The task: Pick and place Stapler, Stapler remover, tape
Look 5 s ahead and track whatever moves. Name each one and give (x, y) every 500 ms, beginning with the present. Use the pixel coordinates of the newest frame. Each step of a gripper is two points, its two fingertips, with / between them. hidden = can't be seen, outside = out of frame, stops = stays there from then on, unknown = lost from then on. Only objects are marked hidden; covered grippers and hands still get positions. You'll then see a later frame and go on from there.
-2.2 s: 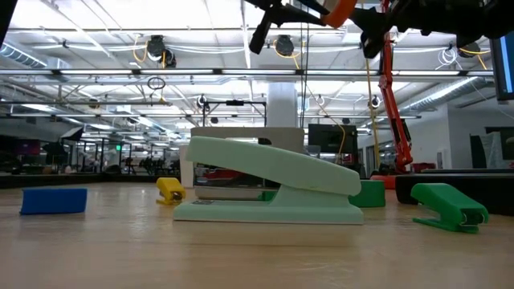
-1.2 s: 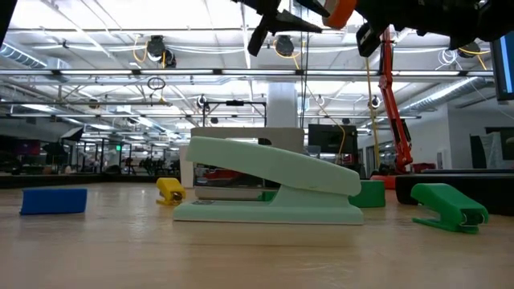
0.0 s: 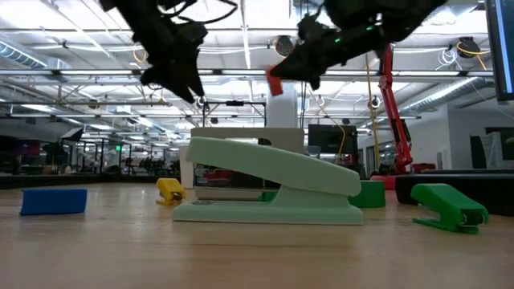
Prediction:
orange tape roll: (274, 80) (269, 128) hidden hidden hidden hidden hidden hidden hidden hidden hidden
robot's left gripper: (197, 104)/(205, 98) (185, 112)/(193, 106) (189, 111)/(196, 104) (189, 111)/(195, 105) (189, 111)/(195, 105) (189, 111)/(196, 104) (189, 111)/(196, 104) (194, 104)/(200, 95) (202, 85)/(209, 74) (195, 80)/(201, 67) (158, 81)/(160, 66)
robot's right gripper: (272, 75)/(272, 77) (270, 124)/(271, 125) (277, 148)/(278, 149) (284, 154)/(285, 155) (286, 156)/(288, 157) (285, 155)/(289, 158) (279, 144)/(285, 149) (297, 71)/(297, 80) (343, 47)/(336, 60) (366, 97)/(358, 108) (360, 146)/(357, 153)

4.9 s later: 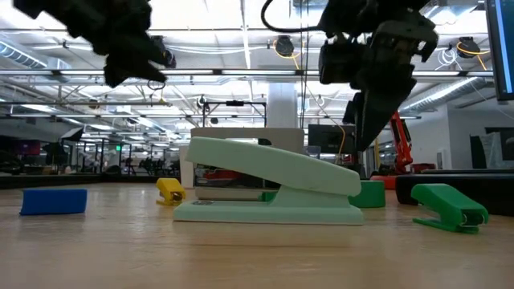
green tape roll: (364, 193) (364, 193) (360, 187) (356, 180) (341, 160) (316, 131) (292, 102) hidden hidden hidden hidden
robot's left gripper: (169, 79)/(171, 64) (138, 81)/(137, 66) (122, 83)/(119, 68) (119, 88)/(117, 73) (119, 88)/(116, 73) (118, 87)/(116, 72) (120, 87)/(119, 73) stops
robot's right gripper: (366, 141)/(361, 149) (358, 178)/(358, 184) (360, 188)/(361, 192) (359, 195)/(360, 196) (332, 135)/(334, 138) (298, 71)/(299, 74) (289, 91)/(291, 92) (286, 129)/(287, 130) (289, 151)/(290, 152) (292, 156)/(293, 157) (294, 158)/(297, 160)

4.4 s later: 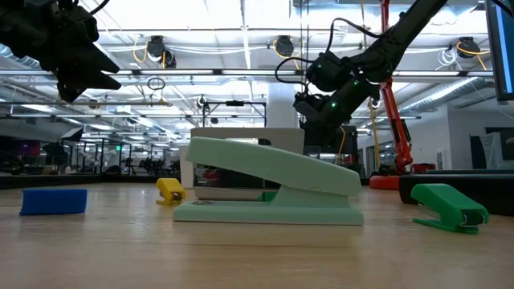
robot's right gripper: (291, 155)/(293, 156) (294, 158)/(296, 160) (294, 157)/(298, 160) (290, 119)/(294, 123) (343, 82)/(345, 92) (432, 83)/(438, 95) (471, 108)/(482, 118) (497, 144)/(512, 156) (492, 145)/(510, 157) (493, 171)/(510, 181) (478, 165)/(494, 177)

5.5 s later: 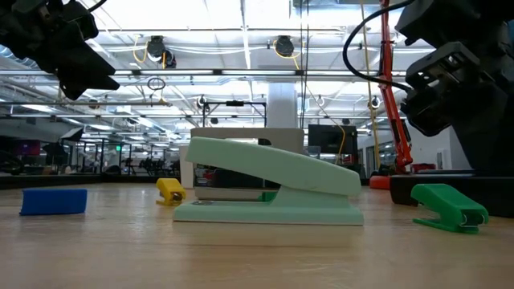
large black stapler: (461, 194) (463, 194) (466, 194) (461, 159) (418, 104) (319, 25) (258, 36) (257, 89) (257, 117) (255, 138) (254, 153)
robot's left gripper: (120, 87)/(116, 74) (121, 86)/(116, 73) (121, 86)/(116, 72) (121, 86)/(116, 73) (121, 85)/(117, 72) (123, 81)/(119, 68) (126, 76)/(121, 62) stops
robot's right gripper: (479, 171)/(495, 181) (478, 177)/(494, 187) (488, 192)/(500, 199) (481, 185)/(485, 188) (400, 92)/(403, 97) (311, 29)/(311, 34) (264, 46)/(265, 50) (266, 100)/(269, 104) (274, 129)/(277, 132) (274, 144)/(278, 147) (273, 155)/(276, 158)

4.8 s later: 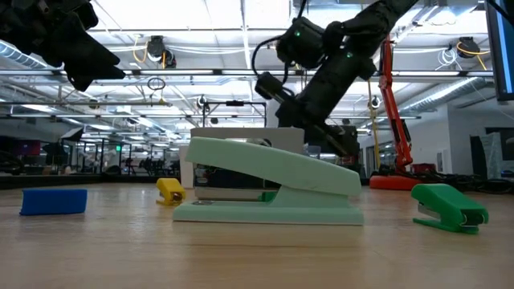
robot's left gripper: (126, 75)/(121, 63) (126, 75)/(121, 63) (126, 75)/(121, 63) (126, 76)/(121, 62) (127, 72)/(124, 55) (153, 18)/outside (208, 11)/outside (262, 16)/outside (268, 79)/(275, 43) (270, 119)/(279, 92) (303, 100)/(314, 67)
robot's right gripper: (273, 156)/(277, 159) (273, 156)/(283, 163) (268, 143)/(273, 147) (273, 64)/(273, 64) (310, 22)/(310, 22) (366, 16)/(366, 16) (409, 26)/(409, 26) (431, 19)/(431, 19) (441, 19)/(441, 19) stops

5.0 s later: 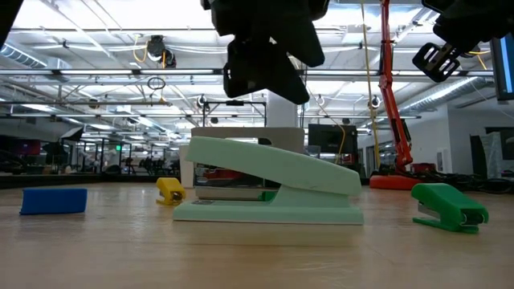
large mint green stapler: (269, 184) (269, 184) (269, 184) (269, 184) (269, 184) (269, 184) (261, 179) (279, 99) (286, 40) (252, 85) (237, 112)
robot's left gripper: (303, 100)/(314, 67) (297, 116)/(323, 57) (292, 125)/(321, 61) (267, 179)/(294, 147) (247, 196)/(269, 172) (253, 194)/(276, 168) (249, 187)/(258, 172) (249, 128)/(265, 93) (279, 38)/(295, 21) (253, 101)/(269, 93) (235, 131)/(251, 126)
robot's right gripper: (442, 22)/(442, 22) (443, 25)/(443, 25) (463, 26)/(463, 27) (458, 30)/(458, 30) (459, 32)/(459, 32) (460, 34)/(460, 34) (460, 34)/(460, 34) (460, 35)/(460, 35) (461, 35)/(461, 35) (462, 37)/(462, 37) (465, 43)/(465, 43)

